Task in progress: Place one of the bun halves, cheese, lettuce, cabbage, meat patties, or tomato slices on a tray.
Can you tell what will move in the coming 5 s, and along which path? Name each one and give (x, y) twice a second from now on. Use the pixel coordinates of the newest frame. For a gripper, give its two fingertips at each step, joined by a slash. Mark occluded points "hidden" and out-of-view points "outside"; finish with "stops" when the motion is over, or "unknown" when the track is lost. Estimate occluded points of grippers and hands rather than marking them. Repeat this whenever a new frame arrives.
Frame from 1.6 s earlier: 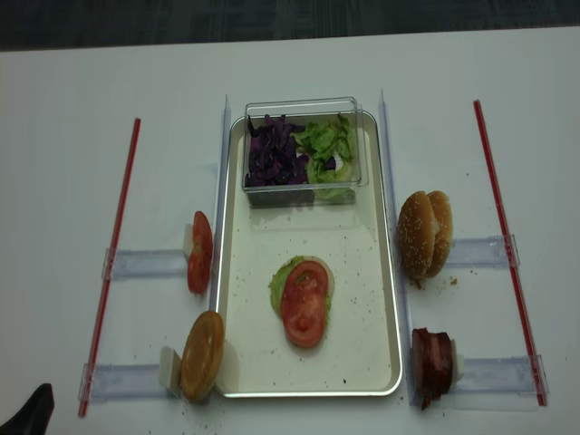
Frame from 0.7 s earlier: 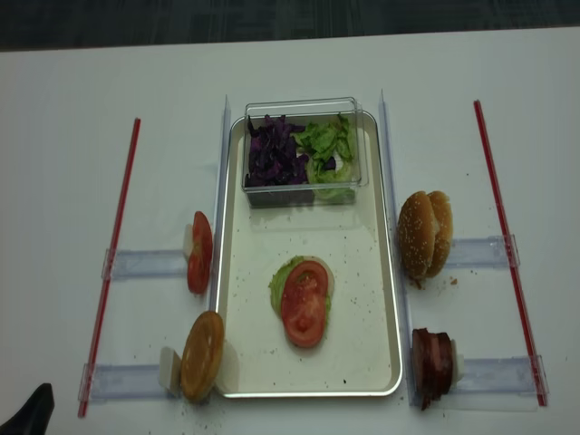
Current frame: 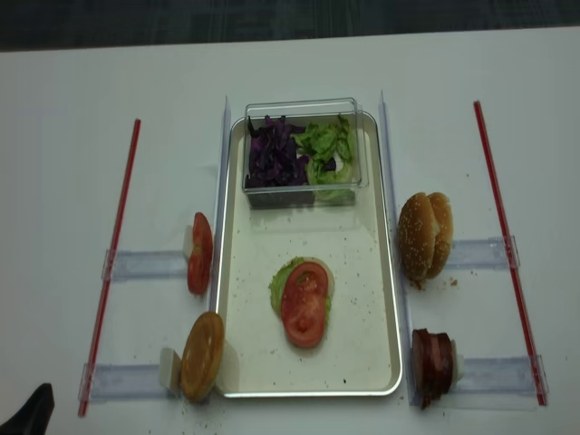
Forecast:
right gripper: outside outside outside (523, 309)/(578, 317) (519, 325)/(578, 334) (514, 343)/(575, 352) (510, 357)/(572, 367) (506, 354)/(569, 362) (499, 343)/(559, 345) (475, 343)/(533, 336) (430, 353)/(486, 341)

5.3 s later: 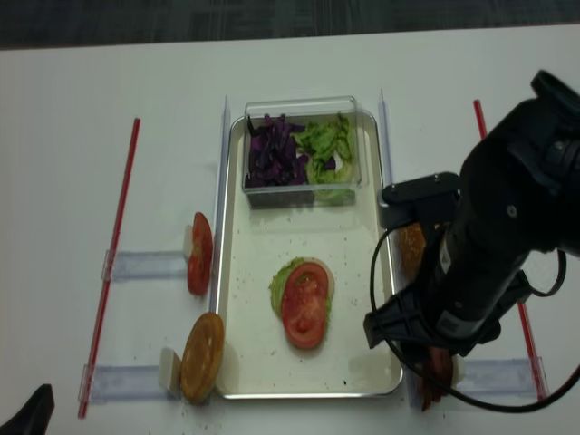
right gripper: (409, 365)/(462, 355) (400, 360)/(454, 350) (397, 354)/(447, 345) (396, 353)/(439, 349) (395, 362)/(434, 356) (395, 367)/(432, 359) (398, 368)/(431, 360) (405, 367)/(430, 361) (413, 366)/(428, 362) (418, 365)/(425, 363) (419, 366)/(425, 364)

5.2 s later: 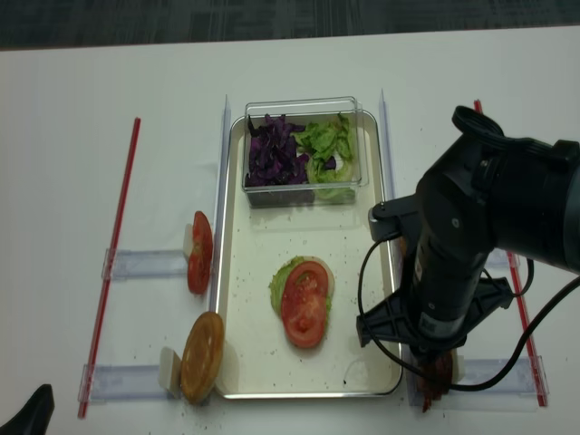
round pink meat slice: (419, 361) (422, 354) (423, 353) (422, 349) (422, 345) (422, 342) (418, 339) (404, 335) (390, 331) (375, 326) (354, 321)
right gripper: (419, 366)/(425, 364) (422, 358)/(428, 356) (423, 357)/(429, 355) (421, 357)/(426, 355) (421, 352)/(426, 351) (421, 347)/(427, 345) (417, 341)/(422, 340) (403, 335)/(409, 334) (390, 329)/(395, 329) (375, 324)/(380, 323) (358, 320)/(360, 316)

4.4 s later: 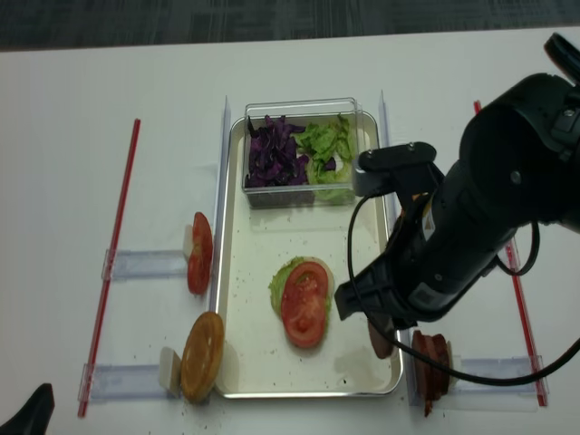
round pink meat slice: (381, 328) (360, 322) (339, 317) (318, 311) (303, 313) (295, 311) (296, 308) (301, 295) (299, 294) (300, 299) (302, 299)
right gripper: (380, 324)/(385, 324) (363, 321)/(365, 318) (346, 318)/(346, 311) (329, 315)/(326, 304) (315, 317)/(312, 307) (307, 316)/(304, 306) (309, 312)/(306, 303) (311, 299)/(309, 290) (308, 297)/(306, 288) (309, 301)/(306, 292) (311, 301)/(308, 293)

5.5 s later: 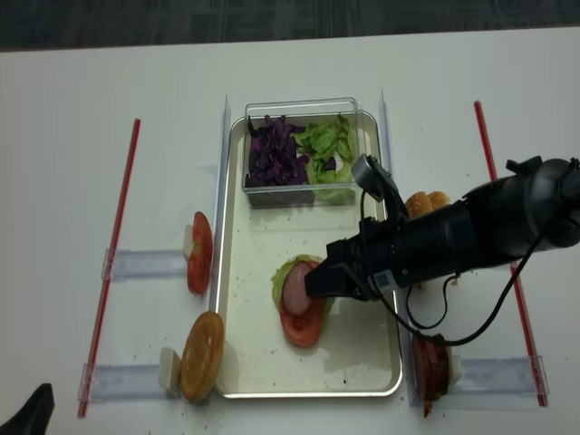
right gripper: (308, 291)/(305, 283) (310, 290)/(308, 282) (310, 290)/(308, 282) (313, 293)/(305, 280) (316, 297)/(303, 281) (319, 303)/(304, 287) (321, 305)/(304, 293) (327, 301)/(312, 289) (334, 304)/(314, 296) (354, 282)/(324, 289) (361, 245)/(331, 256)

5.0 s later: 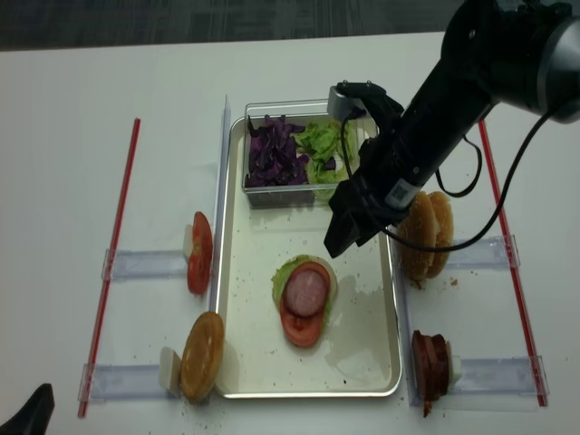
right gripper: (361, 245)/(331, 256) (389, 191)/(358, 207) (411, 147)/(376, 169) (428, 138)/(380, 173) (440, 132)/(390, 170) (449, 130)/(400, 164) (510, 112)/(458, 135) (564, 110)/(509, 122) (576, 109)/(520, 116) (578, 95)/(534, 103) (578, 161)/(557, 165)

